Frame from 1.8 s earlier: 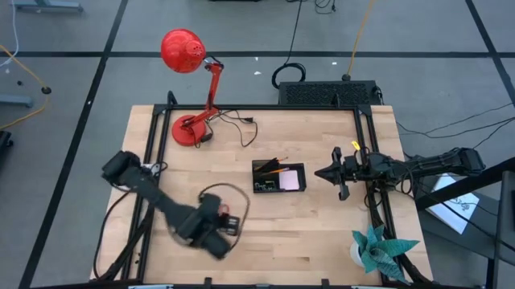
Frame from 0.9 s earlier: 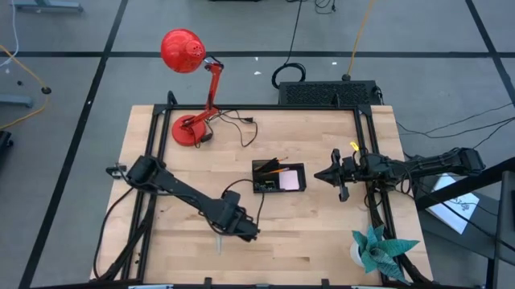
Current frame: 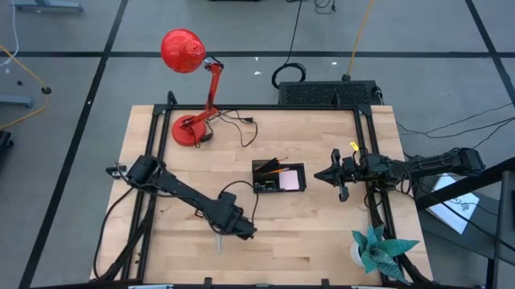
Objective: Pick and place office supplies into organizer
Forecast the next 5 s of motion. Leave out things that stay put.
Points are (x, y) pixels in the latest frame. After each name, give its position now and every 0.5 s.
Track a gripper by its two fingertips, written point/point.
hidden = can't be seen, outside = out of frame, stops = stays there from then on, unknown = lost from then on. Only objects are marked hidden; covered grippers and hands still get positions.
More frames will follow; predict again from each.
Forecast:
red-handled scissors: (220, 226) (220, 226) (220, 226) (220, 226) (238, 211) (257, 197) (272, 182) (274, 163) (272, 153) (266, 152) (269, 158)
robot's left gripper: (217, 213)/(226, 217) (221, 213)/(230, 217) (229, 211)/(238, 216) (226, 210)/(234, 216) (233, 214)/(236, 216) (260, 216)/(260, 216) (282, 184)/(282, 185) (282, 161)/(282, 161) (282, 159)/(282, 160) (271, 157)/(271, 158) (273, 164)/(273, 164)

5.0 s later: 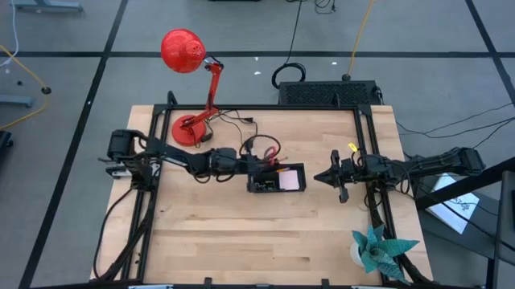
robot's left gripper: (273, 164)/(273, 164) (272, 162)/(273, 168) (272, 163)/(273, 171) (232, 180)/(231, 181) (219, 179)/(219, 179) (201, 185)/(201, 185) (204, 172)/(204, 172) (198, 169)/(198, 169) (198, 174)/(198, 174) stops
robot's right gripper: (314, 178)/(314, 178) (314, 178)/(314, 178) (314, 178)/(314, 178) (315, 181)/(315, 180) (316, 168)/(316, 168) (321, 171)/(321, 171) (323, 170)/(323, 170) (323, 164)/(323, 164) (326, 165)/(326, 165) (325, 171)/(325, 171) (326, 170)/(326, 169)

